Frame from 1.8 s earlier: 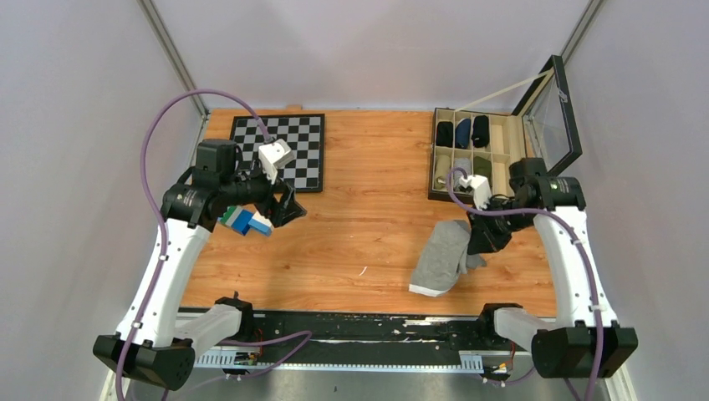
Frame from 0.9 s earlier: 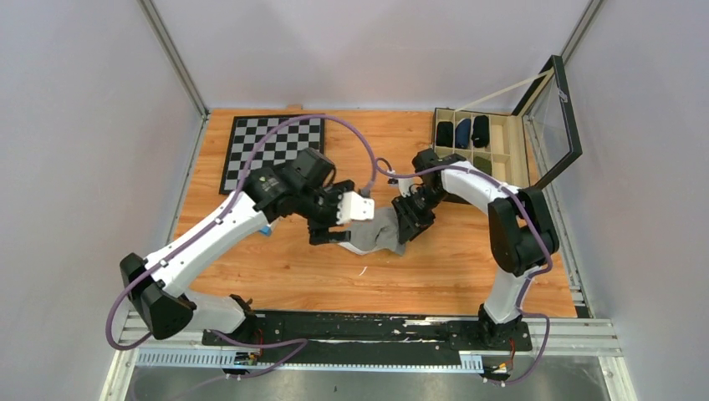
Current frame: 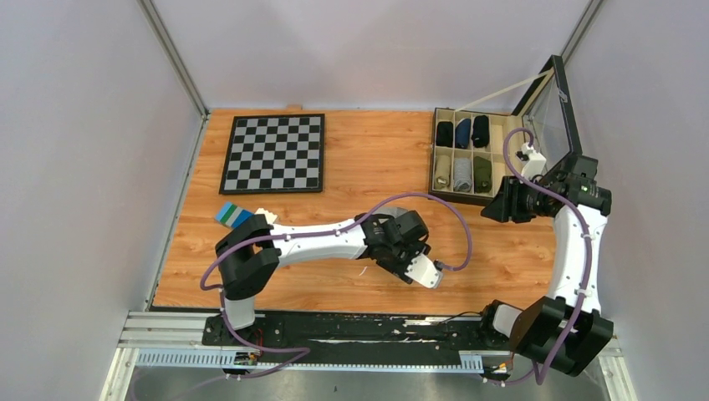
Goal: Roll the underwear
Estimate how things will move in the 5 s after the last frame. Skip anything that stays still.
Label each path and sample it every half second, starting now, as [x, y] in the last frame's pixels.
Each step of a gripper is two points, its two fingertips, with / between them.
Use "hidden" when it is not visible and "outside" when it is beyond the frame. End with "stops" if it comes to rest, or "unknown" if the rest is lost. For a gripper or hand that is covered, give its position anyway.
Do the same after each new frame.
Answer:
grey underwear with white trim: [372, 230] [372, 230] [374, 231] [366, 218] [363, 216] [362, 216] [363, 215] [373, 199] [377, 218] [381, 238] [383, 248]
robot's left gripper: [406, 248]/[397, 264] [401, 250]/[399, 253] [401, 211]/[401, 211] [346, 181]/[346, 181] [334, 181]/[334, 181] [336, 183]/[336, 183] [337, 179]/[337, 179] [328, 168]/[328, 168] [320, 212]/[321, 213] [322, 221]/[324, 221] [316, 189]/[327, 188]
robot's right gripper: [482, 213]/[492, 212] [484, 213]/[493, 212] [484, 212]/[493, 211] [440, 221]/[448, 219] [410, 214]/[417, 215] [398, 206]/[405, 206] [405, 203]/[405, 203] [428, 160]/[428, 159] [436, 208]/[437, 207] [430, 218]/[431, 218] [435, 191]/[447, 189]

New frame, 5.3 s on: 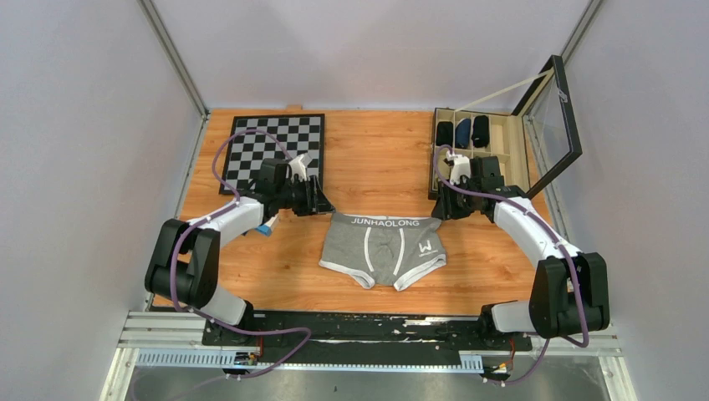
robot's left gripper: [327, 210]/[335, 209] [338, 210]/[343, 209] [325, 216]/[330, 215] [329, 208]/[334, 207] [343, 217]/[347, 217] [337, 222]/[341, 222] [335, 213]/[341, 214] [326, 237]/[332, 239] [333, 252]/[339, 251] [326, 241]/[333, 241] [330, 237]/[334, 238]
robot's right gripper: [433, 214]/[440, 212] [429, 248]/[432, 249] [448, 262]/[448, 262] [433, 221]/[440, 224] [432, 211]/[433, 211] [440, 213]/[441, 213] [444, 204]/[445, 203] [457, 209]/[465, 204] [451, 221]/[459, 215] [450, 227]/[457, 221] [435, 233]/[439, 229]

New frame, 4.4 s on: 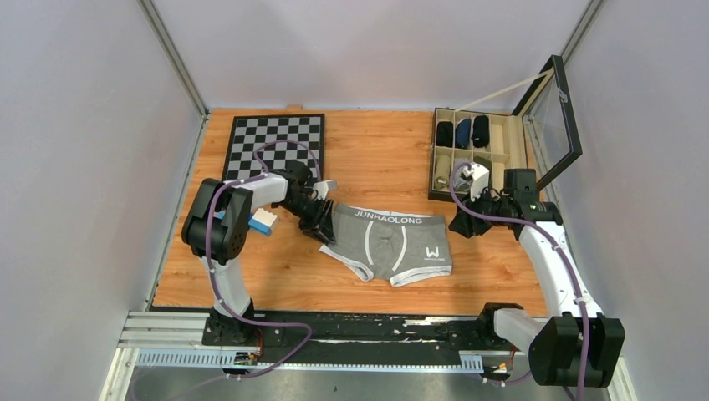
robot's left gripper: [328, 242]/[334, 242] [330, 231]/[335, 233] [329, 248]/[333, 247] [322, 257]/[325, 256] [315, 211]/[326, 214] [315, 217]/[326, 219] [326, 210]/[334, 211] [323, 214]/[329, 215] stops
robot's right gripper: [449, 227]/[457, 221] [437, 231]/[443, 226] [429, 242]/[430, 241] [425, 245]/[428, 243] [423, 216]/[428, 211] [429, 222]/[432, 219] [429, 217]/[432, 215] [448, 202]/[453, 197] [447, 177]/[472, 151] [339, 245]/[338, 238] [321, 275]/[320, 270]

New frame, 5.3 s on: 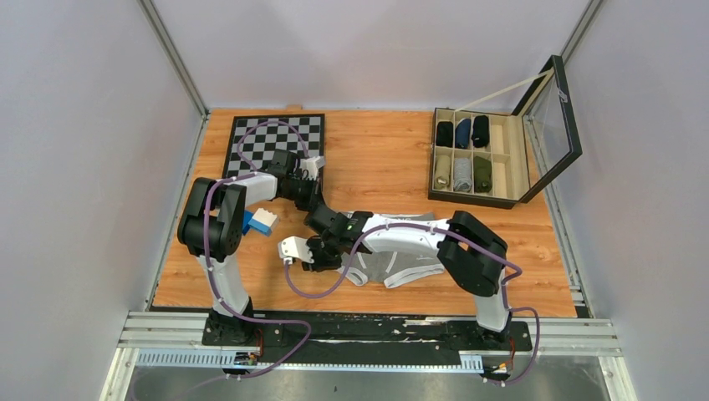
robot's right gripper: [318, 270]/[317, 266] [317, 269]/[316, 265] [315, 266]/[314, 262] [314, 263]/[314, 260] [313, 264]/[312, 260] [312, 266]/[311, 262] [307, 266]/[305, 258] [311, 268]/[309, 263] [311, 267]/[308, 259] [309, 261]/[307, 254] [308, 265]/[307, 264]

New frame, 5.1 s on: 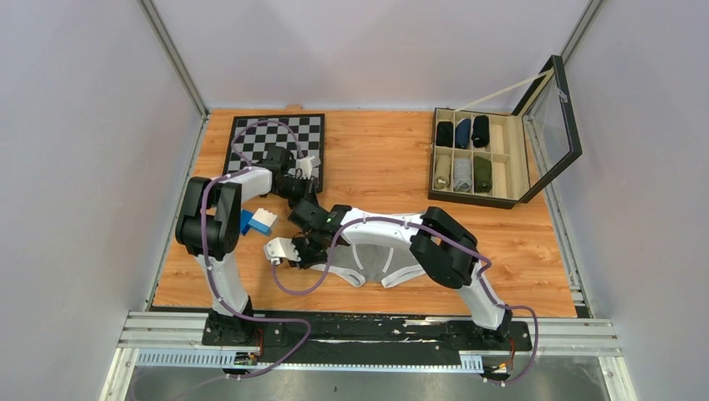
grey underwear with white trim: [372, 247] [357, 246] [360, 239] [376, 239] [378, 240] [379, 240] [382, 240] [387, 240] [391, 239] [393, 237] [395, 235]
robot's left gripper: [321, 214]/[321, 214] [317, 196]/[317, 196] [340, 187]/[340, 187] [370, 183]/[370, 183] [392, 195]/[392, 195] [396, 193]/[396, 193] [403, 195]/[403, 195] [405, 205]/[405, 205] [406, 199]/[406, 199] [407, 200]/[407, 200] [411, 196]/[413, 196]
robot's right gripper: [305, 267]/[305, 266] [287, 263]/[287, 262] [301, 246]/[300, 245] [347, 246]/[347, 245] [365, 259]/[364, 258] [387, 267]/[387, 266] [401, 267]/[400, 266] [410, 271]/[410, 270] [414, 266]/[414, 265] [419, 263]/[419, 256] [431, 227]/[436, 218]

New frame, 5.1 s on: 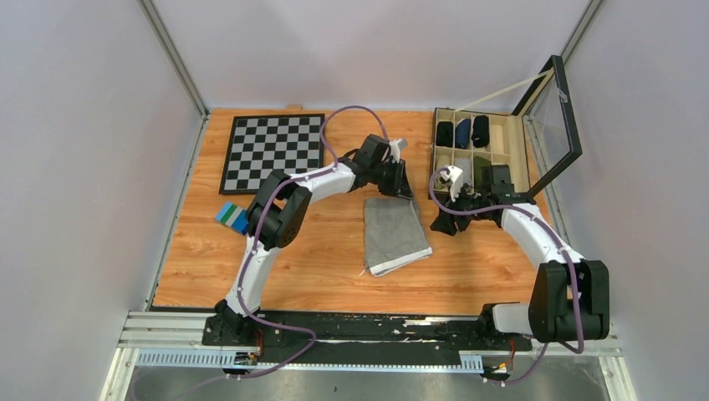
grey underwear with white trim: [395, 235] [395, 235] [395, 235] [395, 235] [395, 235] [395, 235] [395, 235] [395, 235] [383, 235] [372, 236] [361, 237]
robot's left gripper: [412, 197]/[414, 197] [414, 198]/[416, 198] [411, 200]/[414, 200] [387, 177]/[391, 178] [366, 174]/[370, 175] [349, 221]/[361, 224] [361, 223]/[377, 216] [381, 252]/[387, 249] [361, 255]/[367, 252] [344, 233]/[353, 234] [368, 210]/[370, 209]
robot's right gripper: [431, 227]/[436, 219] [425, 239]/[432, 235] [424, 238]/[432, 236] [424, 247]/[428, 246] [424, 255]/[429, 255] [433, 228]/[439, 225] [409, 195]/[414, 192] [408, 207]/[410, 207] [403, 218]/[406, 218] [396, 203]/[401, 201] [393, 223]/[395, 223]

